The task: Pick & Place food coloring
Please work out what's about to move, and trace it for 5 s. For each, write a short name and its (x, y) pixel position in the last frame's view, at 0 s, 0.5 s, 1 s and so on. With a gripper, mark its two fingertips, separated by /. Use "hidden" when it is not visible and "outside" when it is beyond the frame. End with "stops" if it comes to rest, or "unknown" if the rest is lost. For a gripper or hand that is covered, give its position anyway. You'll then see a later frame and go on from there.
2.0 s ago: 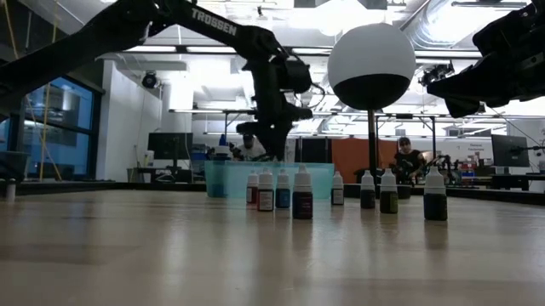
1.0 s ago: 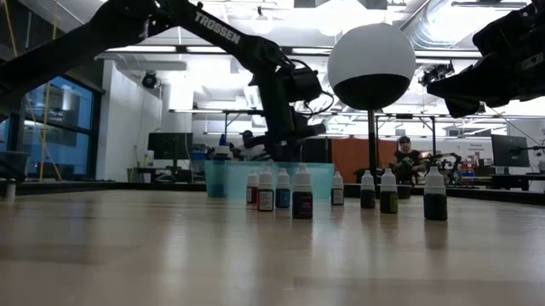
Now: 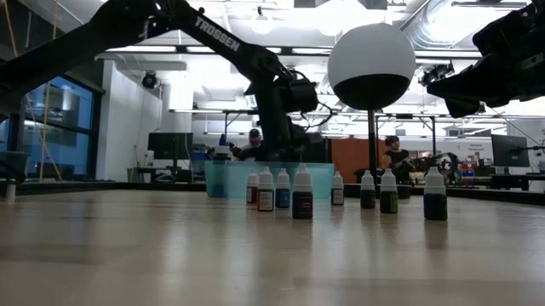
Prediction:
robot's left gripper: (282, 186)/(291, 185) (279, 177)/(287, 177) (266, 155)/(273, 155) (256, 94)/(262, 92) (249, 30)/(249, 29) outside outside outside (297, 68)/(297, 68) (266, 132)/(266, 132) (274, 150)/(278, 150)

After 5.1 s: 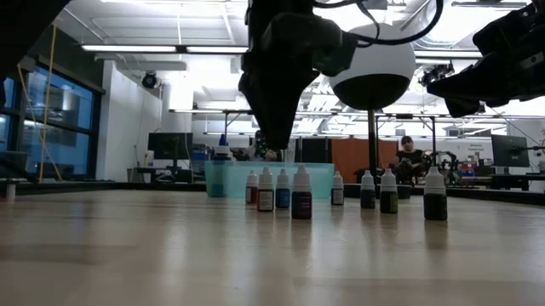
red food coloring bottle: (266, 190) (266, 190) (266, 190) (266, 190) (266, 190) (266, 190) (265, 190) (265, 190) (262, 177) (264, 144) (270, 150)
robot's left gripper: (272, 150)/(278, 151) (270, 159)/(278, 157) (262, 177)/(269, 178) (263, 179)/(269, 181) (260, 179)/(266, 180) (260, 179)/(265, 180) (263, 180)/(265, 180) (263, 179)/(263, 179) (253, 177)/(254, 177) (268, 121)/(269, 120) (270, 112)/(270, 111)

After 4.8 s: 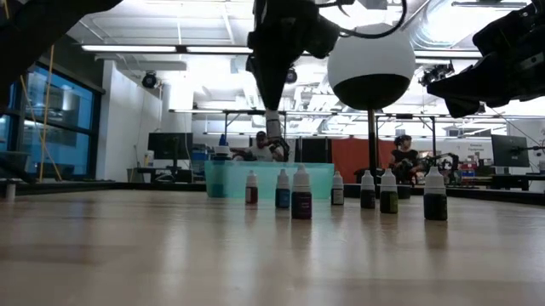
red food coloring bottle: (272, 122) (267, 191) (271, 193) stops
robot's left gripper: (269, 112)/(270, 111) (266, 119)/(266, 119) (273, 122)/(273, 122) (323, 129)/(323, 129) (296, 146)/(296, 146) (301, 146)/(301, 146) (300, 146)/(300, 146) (285, 163)/(285, 163) (269, 180)/(269, 180) (265, 179)/(271, 180) (255, 177)/(278, 178)

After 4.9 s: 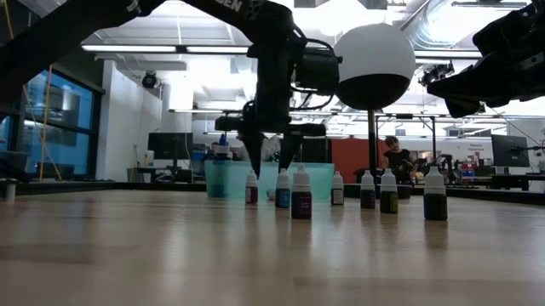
red food coloring bottle: (273, 195) (273, 195) (272, 195) (272, 195) (273, 195) (279, 195) (292, 176) (308, 142) (314, 126) (305, 120) (290, 118)
robot's left gripper: (256, 178)/(278, 178) (254, 197)/(277, 196) (260, 196)/(283, 196) (259, 195)/(282, 197) (263, 196)/(278, 197) (274, 198)/(280, 198) (286, 181)/(293, 180) (305, 144)/(311, 142) (313, 127)/(318, 126) (308, 116)/(312, 116) (287, 119)/(290, 120)

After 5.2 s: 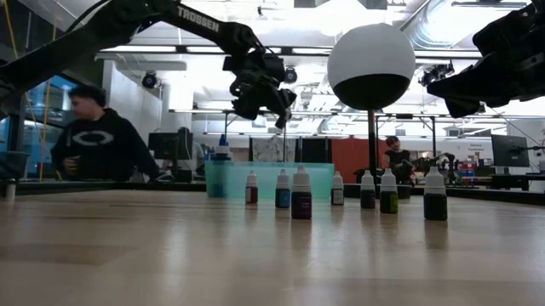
red food coloring bottle: (284, 118) (284, 126) (284, 128) (284, 130) (286, 131) (290, 128) (309, 119) (319, 117) (324, 123) (324, 135) (324, 146)
robot's left gripper: (285, 117)/(288, 118) (285, 125)/(289, 126) (294, 123)/(298, 124) (289, 126)/(293, 127) (283, 129)/(286, 130) (286, 126)/(289, 127) (316, 113)/(319, 115) (325, 111)/(328, 113) (326, 120)/(328, 121) (326, 136)/(328, 137) (323, 140)/(324, 141)

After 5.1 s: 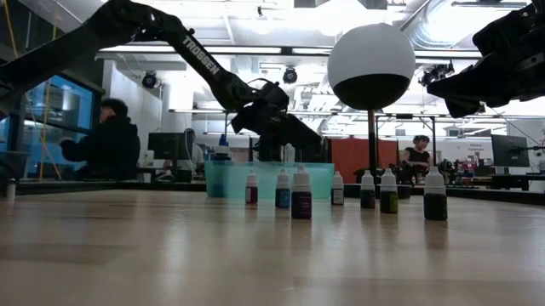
red food coloring bottle: (324, 149) (319, 163) (319, 163) (319, 167) (318, 181) hidden hidden hidden hidden hidden hidden
robot's left gripper: (321, 141)/(323, 142) (322, 161)/(324, 162) (323, 159)/(325, 160) (322, 157)/(326, 160) (322, 157)/(326, 159) (336, 132)/(339, 133) (306, 117)/(310, 120) (227, 106)/(232, 111) (193, 113)/(198, 116) (175, 123)/(182, 126) (198, 115)/(208, 116)

